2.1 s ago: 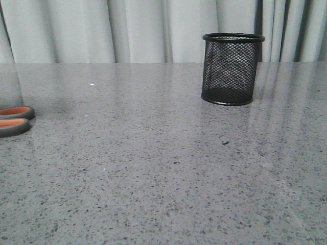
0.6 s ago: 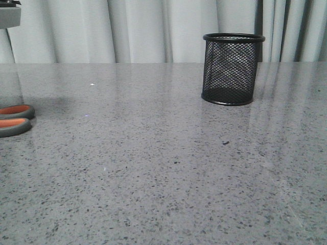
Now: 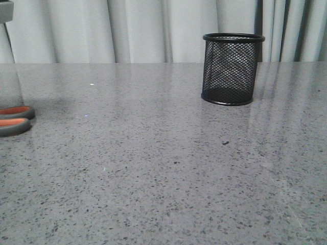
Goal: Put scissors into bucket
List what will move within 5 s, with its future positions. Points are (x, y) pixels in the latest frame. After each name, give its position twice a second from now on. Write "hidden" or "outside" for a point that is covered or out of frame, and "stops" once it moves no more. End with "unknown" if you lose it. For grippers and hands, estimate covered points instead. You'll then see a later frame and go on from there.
grey and orange scissors: (13, 121) (13, 121) (15, 121) (16, 94) (16, 27) hidden hidden hidden hidden hidden hidden

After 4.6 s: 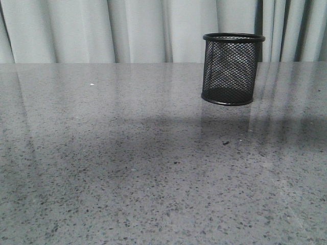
grey and orange scissors: hidden hidden (205, 2) (230, 15) (255, 27) (256, 35) (253, 40) stops

